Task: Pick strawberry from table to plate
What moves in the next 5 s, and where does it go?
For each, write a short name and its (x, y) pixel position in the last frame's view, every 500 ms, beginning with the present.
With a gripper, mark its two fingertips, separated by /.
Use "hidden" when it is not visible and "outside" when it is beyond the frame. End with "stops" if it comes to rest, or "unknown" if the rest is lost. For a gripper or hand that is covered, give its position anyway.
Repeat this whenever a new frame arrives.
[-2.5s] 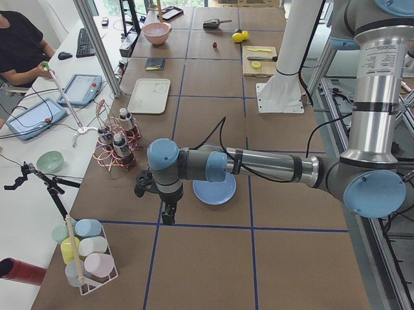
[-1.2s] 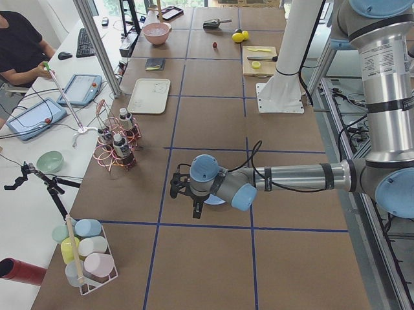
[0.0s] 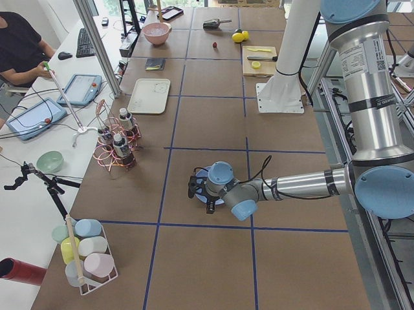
blue plate: (214, 187) (214, 187) (214, 187) (214, 183) (208, 162) (207, 140) (209, 121) (210, 102) (211, 95) stops
robot's left gripper: (208, 210)/(210, 193) (210, 207)/(211, 199) (211, 209)/(212, 201) (211, 203)/(212, 202) (210, 185)/(210, 184) (185, 139)/(185, 138) (201, 108)/(201, 108) (216, 106)/(215, 106) (216, 106)/(213, 98) (202, 102)/(199, 89) (191, 103)/(189, 90)
robot's right gripper: (198, 1)/outside (197, 1)/outside (197, 2)/outside (197, 2)/outside (196, 2)/outside (196, 3)/outside (195, 5)/(196, 1) (195, 6)/(196, 3) (195, 13)/(197, 9) (201, 31)/(202, 26) (210, 41)/(211, 35)

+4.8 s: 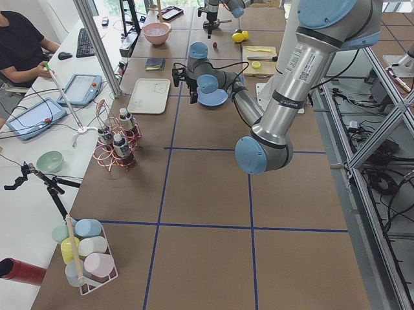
red strawberry: (215, 45) (215, 45) (215, 45) (215, 45) (214, 45) (213, 44) (209, 45) (202, 56) (203, 76) (205, 89) (208, 95)
robot's left gripper: (192, 103)/(190, 89) (189, 104)/(188, 90) (188, 105)/(187, 91) (188, 105)/(187, 91) (188, 105)/(187, 91) (186, 105)/(184, 91) (174, 114)/(175, 100) (162, 143)/(168, 129) (157, 174)/(166, 159) (152, 192)/(163, 175) (151, 194)/(162, 178)
robot's right gripper: (208, 38)/(209, 33) (213, 45)/(214, 39) (213, 47)/(213, 43) (213, 47)/(213, 44) (213, 47)/(213, 44) (213, 46)/(213, 44) (207, 46)/(207, 44) (200, 58)/(200, 56) (200, 78)/(200, 76) (203, 91)/(203, 88) (205, 96)/(205, 93)

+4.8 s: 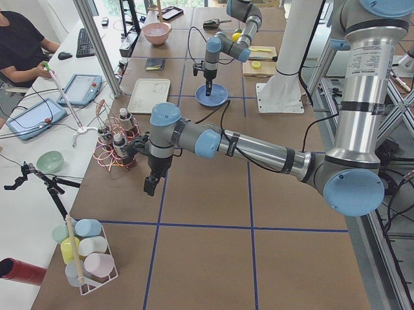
robot's left gripper: (151, 194)/(162, 178) (151, 195)/(162, 178) (151, 195)/(163, 178) (156, 196)/(167, 178) (157, 197)/(167, 179) (159, 199)/(168, 181) (166, 208)/(174, 188) (175, 222)/(182, 198) stops
robot's right gripper: (205, 95)/(205, 92) (205, 97)/(206, 91) (200, 86)/(201, 77) (190, 51)/(190, 43) (192, 23)/(190, 17) (204, 8)/(202, 3) (205, 4)/(204, 0) stops

